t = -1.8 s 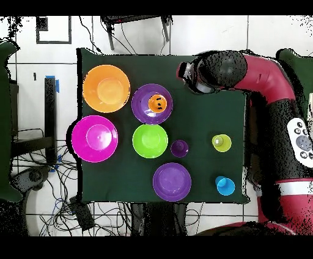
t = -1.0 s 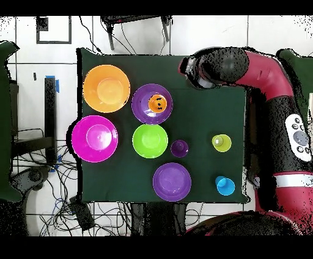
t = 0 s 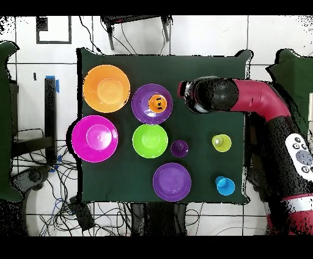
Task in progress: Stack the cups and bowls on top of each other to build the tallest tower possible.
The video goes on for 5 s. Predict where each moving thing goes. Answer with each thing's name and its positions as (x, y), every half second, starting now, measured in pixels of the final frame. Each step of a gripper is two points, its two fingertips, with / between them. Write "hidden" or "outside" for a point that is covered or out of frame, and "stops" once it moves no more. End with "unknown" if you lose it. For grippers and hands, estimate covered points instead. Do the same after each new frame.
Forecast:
black robot gripper: (184, 98)/(197, 102) (182, 105)/(195, 108) (181, 109)/(194, 112) (180, 112)/(193, 115) (180, 115)/(193, 117) (179, 115)/(193, 118) (179, 115)/(193, 117) (179, 114)/(192, 116) (178, 113)/(191, 114) (178, 113)/(191, 114) (176, 117)/(190, 118)

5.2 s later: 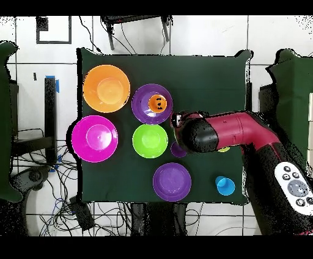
black robot gripper: (176, 120)/(189, 121) (174, 124)/(188, 125) (172, 123)/(185, 124) (170, 124)/(184, 125) (170, 124)/(183, 125) (170, 124)/(183, 125) (170, 124)/(184, 125) (170, 124)/(184, 125) (170, 124)/(184, 124) (168, 121)/(181, 121) (161, 115)/(174, 115)

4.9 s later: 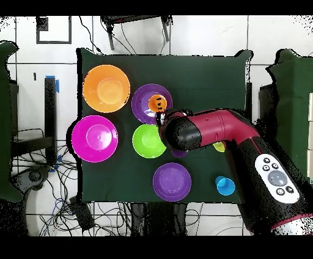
black robot gripper: (162, 116)/(176, 116) (156, 108)/(170, 108) (151, 96)/(165, 96) (149, 92)/(162, 92) (151, 100)/(164, 100) (152, 107)/(165, 106) (152, 112)/(166, 111) (154, 116)/(167, 114) (155, 118)/(168, 117) (156, 120)/(169, 119) (157, 122)/(171, 120)

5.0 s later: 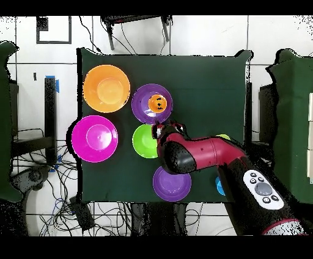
black robot gripper: (157, 122)/(171, 120) (159, 125)/(173, 124) (162, 128)/(177, 127) (163, 130)/(177, 129) (158, 134)/(172, 133) (156, 135)/(170, 134) (155, 132)/(169, 132) (158, 131)/(172, 131) (158, 130)/(173, 130) (152, 131)/(166, 130) (144, 131)/(158, 130)

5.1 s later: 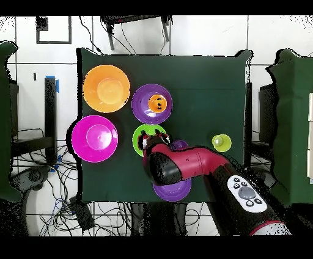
black robot gripper: (143, 131)/(156, 129) (151, 130)/(165, 129) (160, 130)/(175, 130) (161, 132)/(176, 133) (160, 135)/(175, 137) (158, 140)/(172, 142) (157, 142)/(171, 144) (161, 141)/(175, 142) (164, 140)/(178, 141) (166, 141)/(180, 142) (166, 142)/(180, 144)

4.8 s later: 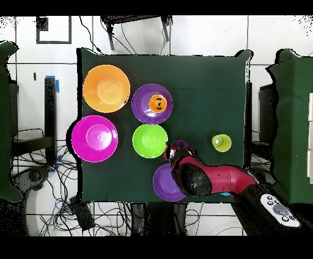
small purple cup: (179, 149) (179, 149) (179, 148) (177, 147) (177, 147) (178, 145) (176, 142) (177, 137) (179, 134) (178, 131) (173, 129)
black robot gripper: (167, 142)/(181, 144) (165, 143)/(179, 145) (161, 145)/(174, 146) (158, 145)/(172, 147) (160, 146)/(174, 147) (166, 144)/(173, 145) (166, 141)/(171, 142) (167, 136)/(171, 137) (169, 133)/(173, 133) (167, 129)/(171, 130) (161, 128)/(165, 128)

